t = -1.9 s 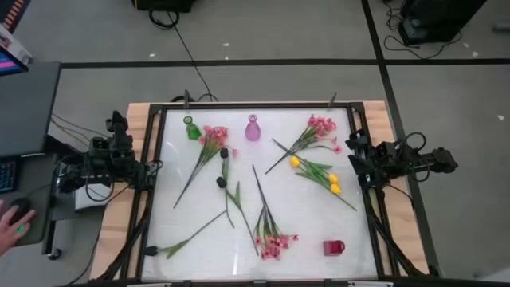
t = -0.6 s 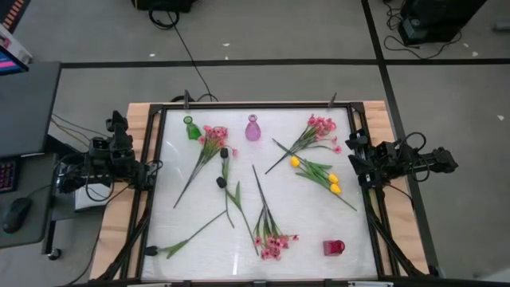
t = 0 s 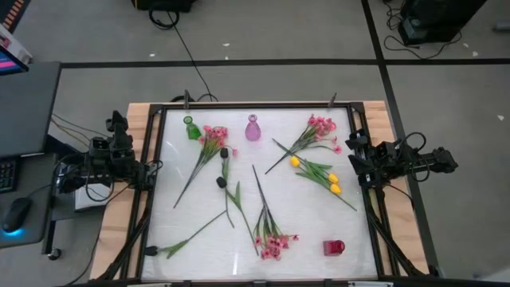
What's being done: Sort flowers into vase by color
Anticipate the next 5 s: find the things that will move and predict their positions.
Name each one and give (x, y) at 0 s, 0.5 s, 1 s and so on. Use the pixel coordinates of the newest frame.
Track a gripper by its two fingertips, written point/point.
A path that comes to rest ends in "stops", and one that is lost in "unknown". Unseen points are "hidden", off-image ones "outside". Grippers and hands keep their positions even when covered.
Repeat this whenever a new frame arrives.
robot's right gripper: (348, 155)/(346, 141) (348, 155)/(346, 141) (348, 155)/(346, 141) (349, 155)/(346, 140) (349, 154)/(346, 140) (348, 149)/(346, 136) (348, 149)/(346, 136) (348, 149)/(346, 135) (349, 148)/(348, 135) (359, 143)/(354, 131) (358, 132)/(355, 123)

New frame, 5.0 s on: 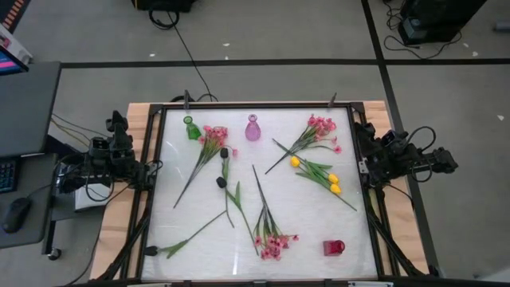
robot's right gripper: (358, 132)/(355, 123) (371, 118)/(367, 110) (357, 104)/(358, 96) (327, 91)/(336, 82) (303, 79)/(316, 70) (286, 89)/(297, 80) (297, 116)/(306, 106) (297, 137)/(306, 129) (306, 158)/(314, 149) (300, 171)/(308, 163) (297, 173)/(306, 166)

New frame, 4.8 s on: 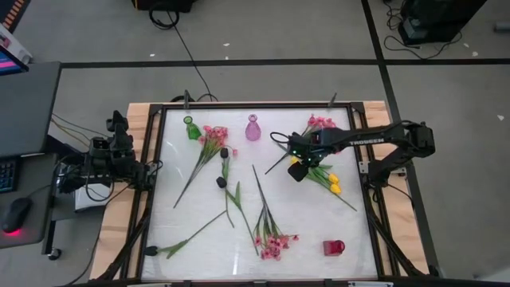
yellow tulip: (320, 183) (320, 183) (320, 183) (320, 183) (320, 184) (314, 187) (300, 184) (286, 182) (274, 176) (271, 155) (267, 135)
robot's right gripper: (299, 172)/(307, 165) (297, 174)/(305, 168) (295, 172)/(304, 167) (297, 171)/(303, 167) (299, 170)/(302, 169) (302, 170)/(302, 170) (294, 172)/(294, 172) (279, 168)/(280, 168) (260, 156)/(260, 156) (257, 130)/(257, 130) (268, 111)/(268, 111)

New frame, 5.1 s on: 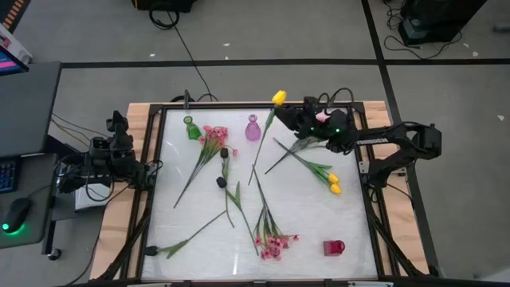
yellow tulip: (266, 131) (280, 113) (273, 88) (251, 86) (235, 92) (231, 94) (231, 96) (229, 100) (228, 103) (225, 113) (222, 115)
robot's left gripper: (117, 112)/(120, 124) (117, 112)/(120, 124) (117, 112)/(120, 124) (117, 112)/(120, 124) (117, 112)/(120, 124) (128, 112)/(122, 125) (182, 133)/(175, 138) (184, 128)/(184, 138) (208, 121)/(213, 134) (218, 112)/(221, 124) (222, 115)/(226, 127)
robot's right gripper: (272, 107)/(271, 107) (288, 91)/(288, 91) (279, 67)/(279, 66) (251, 68)/(251, 68) (229, 74)/(229, 74) (228, 76)/(228, 75) (228, 76)/(228, 76) (228, 78)/(228, 77) (224, 86)/(224, 86) (220, 96)/(220, 96) (217, 99)/(217, 98)

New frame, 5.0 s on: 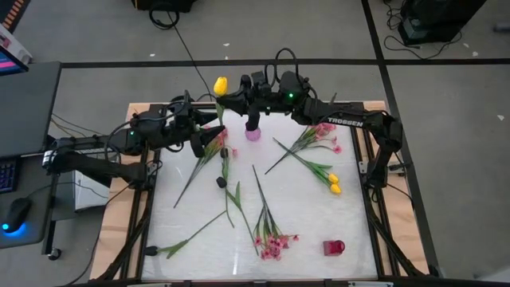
yellow tulip: (222, 115) (222, 115) (222, 115) (222, 116) (212, 108) (195, 95) (179, 84) (176, 76) (180, 78) (184, 80) (184, 80)
robot's left gripper: (222, 115)/(226, 127) (222, 115)/(226, 126) (223, 118)/(225, 123) (224, 120)/(224, 121) (221, 119)/(221, 119) (191, 99)/(192, 99) (178, 87)/(179, 87) (180, 76)/(180, 77) (183, 77)/(184, 77) (186, 82)/(186, 83) (184, 78)/(185, 78)
robot's right gripper: (217, 99)/(217, 98) (217, 99)/(217, 99) (217, 101)/(217, 100) (217, 102)/(217, 101) (221, 96)/(220, 90) (236, 77)/(235, 69) stops

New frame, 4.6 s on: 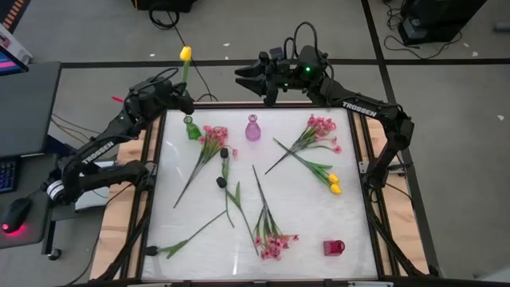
yellow tulip: (185, 81) (184, 80) (184, 81) (185, 82) (184, 81) (183, 83) (182, 84) (182, 84) (182, 81) (184, 86) (186, 93)
robot's left gripper: (186, 82)/(187, 83) (185, 79)/(185, 79) (185, 83)/(186, 83) (185, 84)/(186, 84) (185, 82)/(186, 83) (183, 82)/(183, 82) (182, 84)/(182, 85) (183, 84)/(183, 85) (183, 82)/(183, 82) (187, 89)/(188, 89) (187, 94)/(188, 94)

